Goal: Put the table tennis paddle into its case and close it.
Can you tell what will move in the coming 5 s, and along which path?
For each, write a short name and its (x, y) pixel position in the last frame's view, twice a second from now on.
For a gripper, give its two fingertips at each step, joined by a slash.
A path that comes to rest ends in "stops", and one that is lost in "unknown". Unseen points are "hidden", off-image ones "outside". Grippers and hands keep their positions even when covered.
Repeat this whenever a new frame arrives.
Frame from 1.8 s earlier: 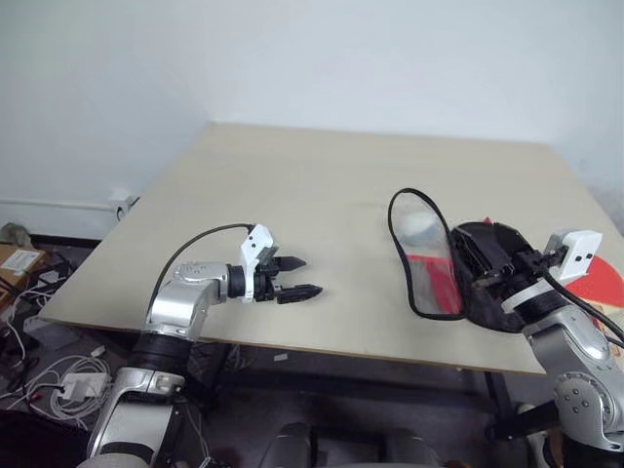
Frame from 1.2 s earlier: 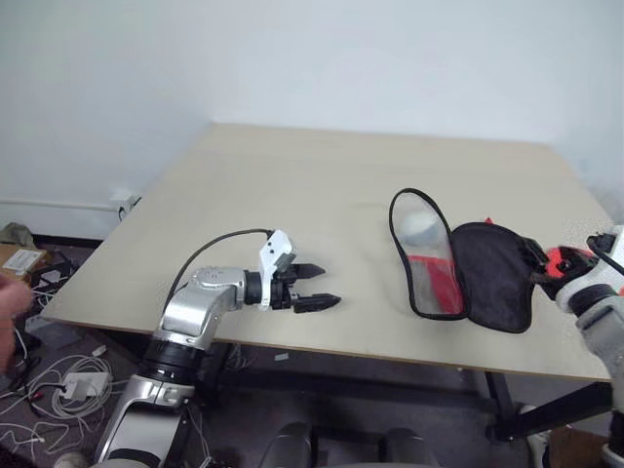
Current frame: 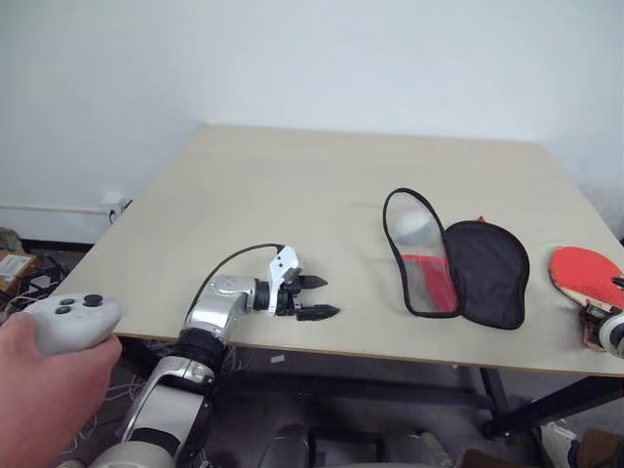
red table tennis paddle: (590, 291) (539, 277) (489, 264) (483, 262) (488, 263) (489, 265) stops
left gripper: (328, 283)/(340, 310) (334, 281)/(345, 309) (340, 279)/(350, 307) (342, 279)/(351, 307) (342, 279)/(352, 308) (342, 280)/(352, 307) (341, 279)/(351, 307) stops
right gripper: (583, 303)/(611, 280) (535, 297)/(555, 281) (487, 291)/(500, 282) (482, 288)/(493, 280) (483, 285)/(495, 278) (484, 285)/(495, 278) (484, 286)/(503, 281) (485, 288)/(511, 285) (454, 266)/(487, 254) (412, 254)/(443, 242) (407, 246)/(439, 236)

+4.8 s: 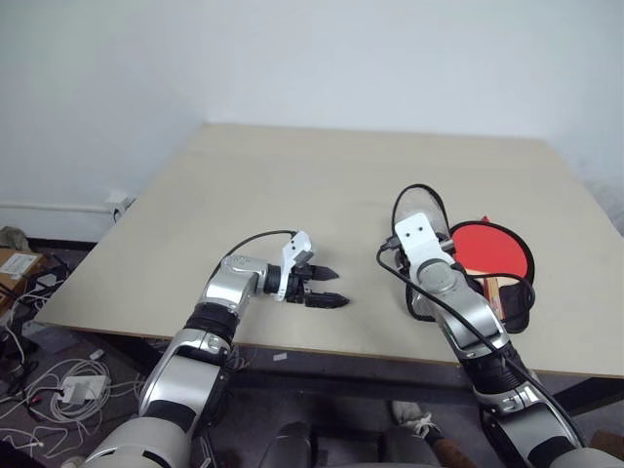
red table tennis paddle: (488, 270) (490, 270) (491, 270) (492, 270) (494, 272) (486, 272) (457, 284) (433, 313) (433, 323) stops
red and black paddle case: (465, 264) (475, 267) (485, 270) (493, 273) (496, 275) (488, 276) (462, 289) (437, 318) (440, 328) stops
white and blue plush zipper charm: hidden hidden hidden (418, 226) (419, 227) (417, 228) (402, 232) (371, 260) (371, 265) stops
left gripper: (338, 276)/(349, 301) (342, 277)/(353, 302) (346, 277)/(356, 303) (349, 278)/(358, 304) (347, 277)/(357, 303) (347, 274)/(357, 301) (346, 271)/(356, 299) (346, 269)/(356, 296) (349, 265)/(359, 291) (350, 246)/(364, 271) (359, 251)/(373, 272)
right gripper: (400, 246)/(429, 235) (417, 246)/(454, 237) (435, 247)/(478, 240) (450, 251)/(497, 245) (456, 265)/(496, 256) (462, 268)/(495, 257) (442, 291)/(468, 273) (420, 334)/(447, 315) (403, 324)/(430, 314) (399, 262)/(425, 255) (404, 268)/(427, 260)

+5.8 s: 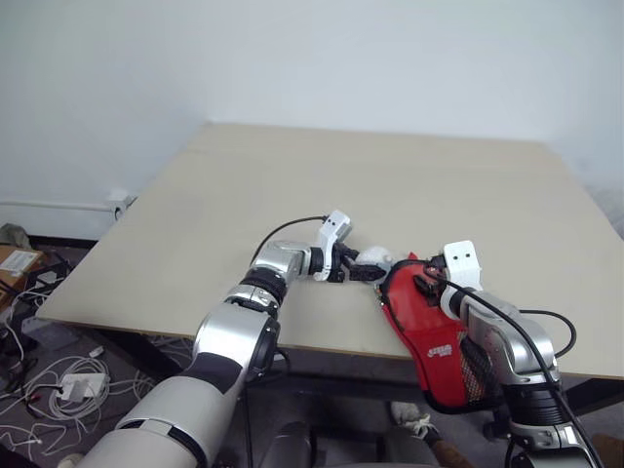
red and black paddle case: (442, 332) (439, 331) (432, 327) (430, 327) (429, 327) (431, 330) (434, 330) stops
white and blue plush zipper charm: (373, 264) (385, 252) (391, 232) (393, 218) (388, 210) (430, 252) (429, 258) (428, 265) (429, 266) (424, 266) (429, 259)
left gripper: (374, 258)/(387, 273) (383, 250)/(392, 253) (388, 233)/(394, 229) (389, 213)/(397, 216) (383, 205)/(393, 212) (438, 217)/(454, 233) (420, 245)/(434, 262) (403, 272)/(413, 291) (411, 292)/(423, 314) (424, 292)/(434, 316) (425, 292)/(434, 316)
right gripper: (413, 276)/(430, 267) (411, 284)/(427, 274) (407, 290)/(425, 280) (405, 293)/(423, 282) (404, 294)/(420, 284) (406, 295)/(423, 286) (414, 284)/(435, 274) (422, 272)/(446, 262) (424, 259)/(449, 253) (414, 264)/(440, 261) (430, 263)/(440, 255)

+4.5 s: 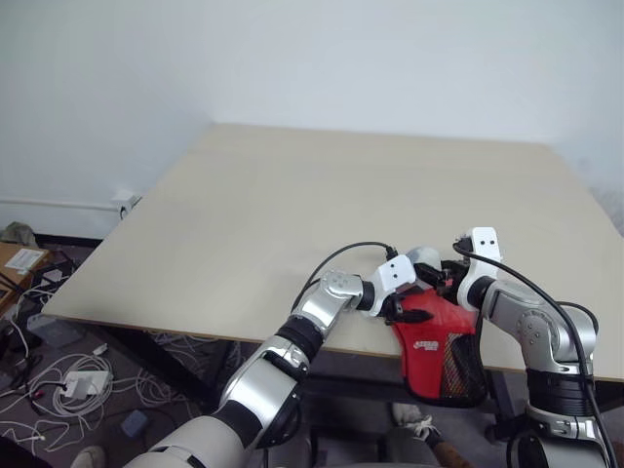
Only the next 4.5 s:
red table tennis paddle: (437, 325) (437, 325) (441, 328) (443, 331) (445, 333) (446, 335) (448, 337) (447, 337) (445, 334) (442, 332)
red and black paddle case: (439, 331) (439, 331) (442, 332) (445, 335) (446, 338) (447, 340) (449, 342) (448, 342) (446, 339) (444, 337)
white and blue plush zipper charm: (424, 266) (429, 259) (484, 255) (515, 322) (518, 379) (501, 418) (485, 457) (478, 444) (479, 441) (482, 433)
left gripper: (424, 292)/(434, 316) (425, 292)/(434, 316) (428, 294)/(438, 319) (431, 298)/(441, 324) (432, 303)/(441, 329) (434, 307)/(443, 333) (436, 311)/(445, 337) (435, 310)/(444, 337) (423, 298)/(432, 322) (380, 259)/(389, 278)
right gripper: (414, 264)/(440, 261) (430, 263)/(440, 255) (479, 260)/(490, 252) (520, 326)/(534, 317) (524, 381)/(538, 371) (510, 425)/(526, 414) (497, 466)/(513, 457) (492, 433)/(507, 419) (475, 375)/(510, 337) (447, 270)/(488, 254)

